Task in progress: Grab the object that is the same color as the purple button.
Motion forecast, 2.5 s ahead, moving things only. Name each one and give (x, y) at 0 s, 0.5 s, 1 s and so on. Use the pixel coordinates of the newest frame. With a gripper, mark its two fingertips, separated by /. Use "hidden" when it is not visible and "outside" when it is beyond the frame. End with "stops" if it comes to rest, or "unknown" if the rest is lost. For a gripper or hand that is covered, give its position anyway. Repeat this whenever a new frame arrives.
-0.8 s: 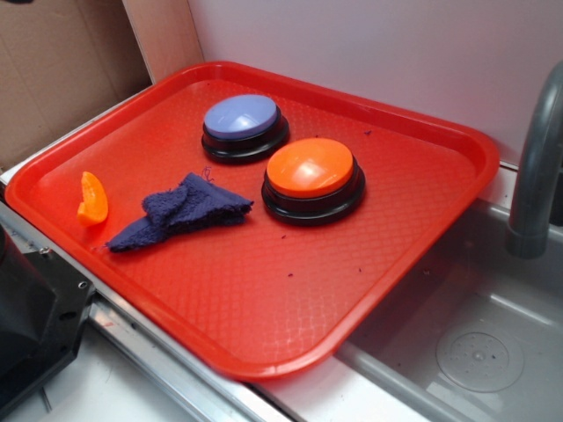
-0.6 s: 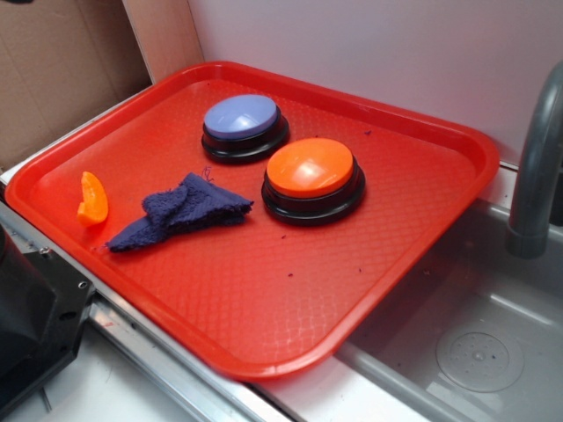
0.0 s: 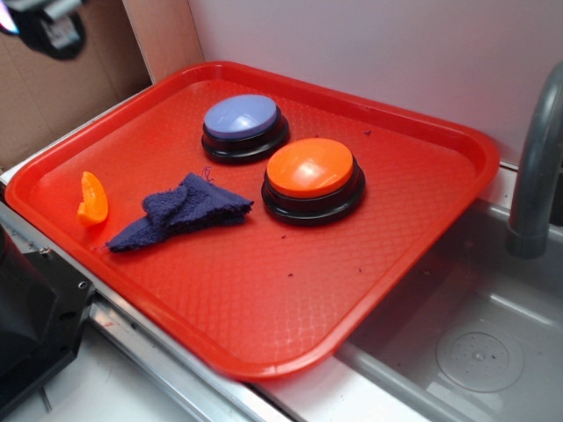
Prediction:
dark purple cloth: (179, 214) (179, 214) (179, 214) (179, 214) (174, 212) (166, 209)
robot's right gripper: (30, 39)/(72, 55) (120, 127)/(172, 149) (157, 189)/(200, 212) (163, 213)/(201, 234) (163, 219)/(187, 232) (153, 212)/(176, 224)

